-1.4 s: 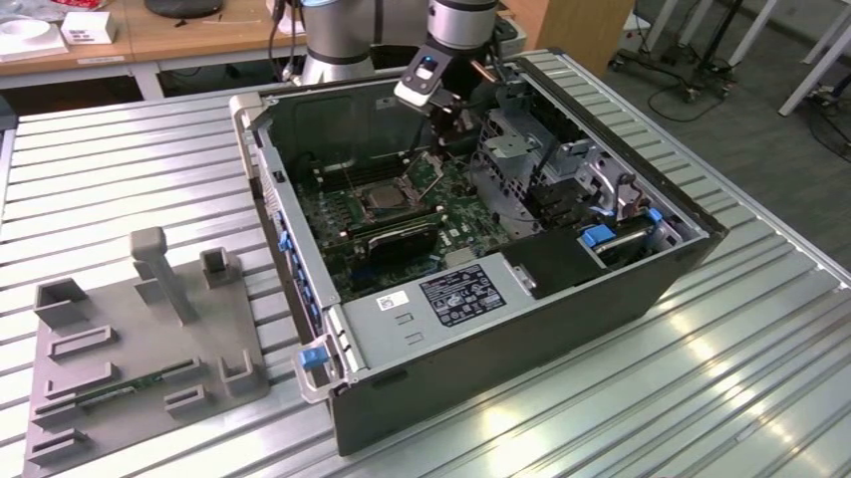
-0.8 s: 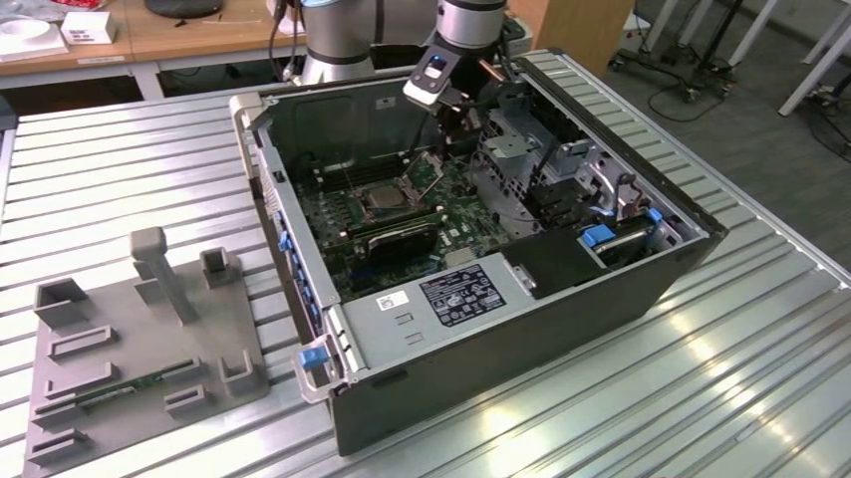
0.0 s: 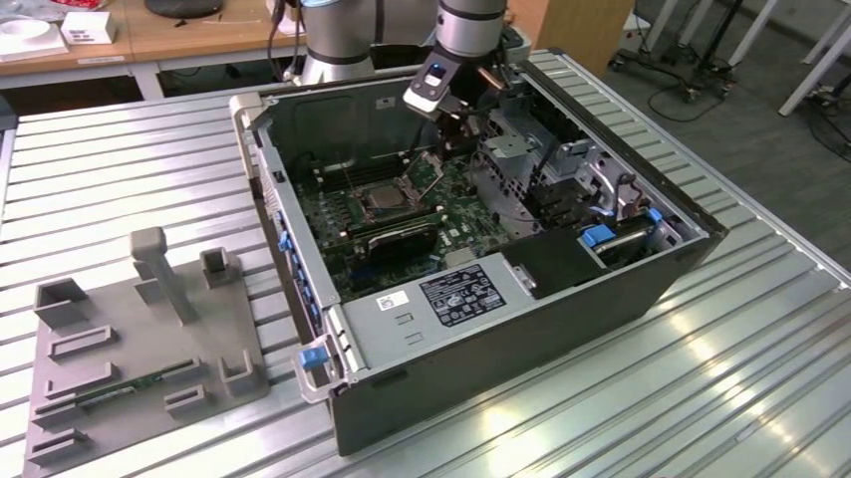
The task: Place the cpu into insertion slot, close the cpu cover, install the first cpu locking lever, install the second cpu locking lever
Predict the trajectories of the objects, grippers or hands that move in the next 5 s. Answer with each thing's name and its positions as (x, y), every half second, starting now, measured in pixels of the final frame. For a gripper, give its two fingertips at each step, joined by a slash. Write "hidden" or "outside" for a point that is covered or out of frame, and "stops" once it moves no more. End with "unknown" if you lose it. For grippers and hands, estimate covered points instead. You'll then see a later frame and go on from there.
metal CPU socket cover: (424, 175) (424, 175) (423, 174) (423, 174) (418, 173) (409, 174) (398, 179) (388, 191) stops
gripper: (448, 161)/(448, 161) (448, 165)/(448, 165) (448, 166)/(447, 166) (445, 167)/(444, 167) (435, 169)/(435, 169) (423, 172)/(423, 172) (411, 175)/(411, 175) stops

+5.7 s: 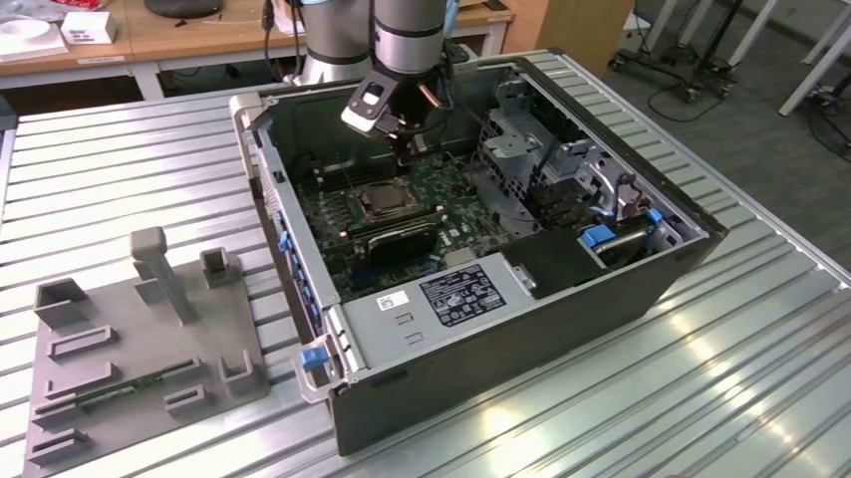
gripper: (404, 177)/(404, 177) (397, 181)/(396, 181) (394, 183)/(394, 183) (393, 184)/(393, 183) (392, 184)/(392, 184) (391, 185)/(391, 185) (390, 186)/(390, 186) (386, 188)/(386, 188) stops

